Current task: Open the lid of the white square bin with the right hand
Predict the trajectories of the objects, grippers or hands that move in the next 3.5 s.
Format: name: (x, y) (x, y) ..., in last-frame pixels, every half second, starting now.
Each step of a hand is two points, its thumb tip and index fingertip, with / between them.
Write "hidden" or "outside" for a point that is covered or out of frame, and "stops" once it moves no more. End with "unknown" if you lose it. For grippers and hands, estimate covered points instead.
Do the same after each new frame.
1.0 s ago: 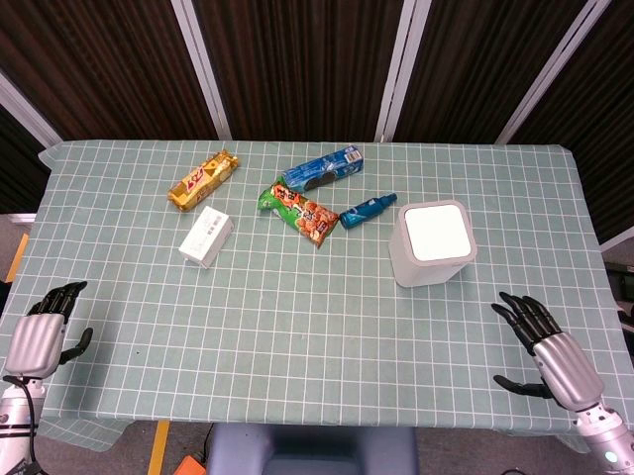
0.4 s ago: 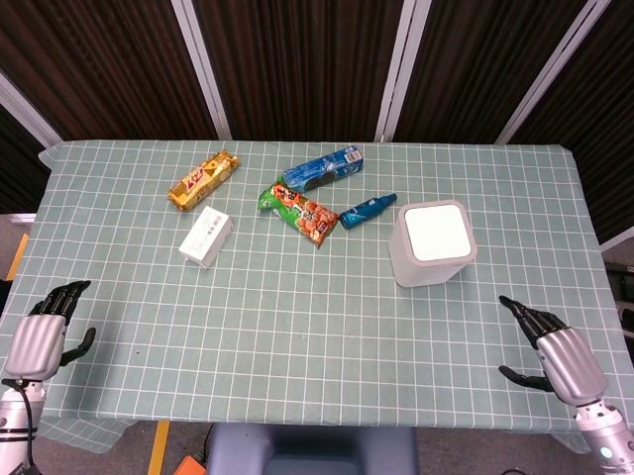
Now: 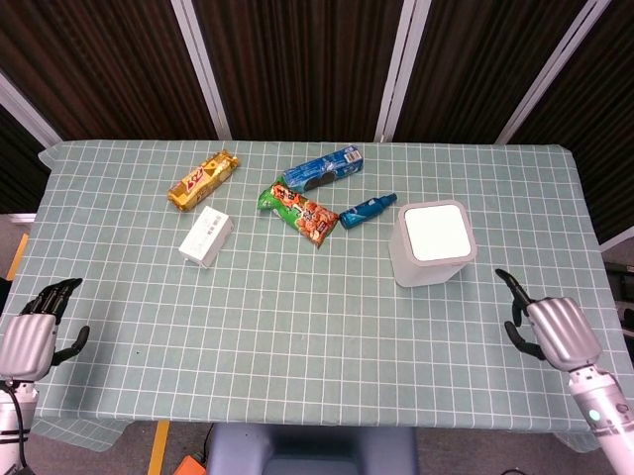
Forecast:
right robot hand: (506, 324)/(496, 270) (477, 300)/(465, 251) (458, 288)/(444, 242) (453, 289)/(439, 240) (455, 290)/(442, 240) (478, 283)/(477, 226) (515, 302)/(537, 234) (520, 345)/(546, 273)

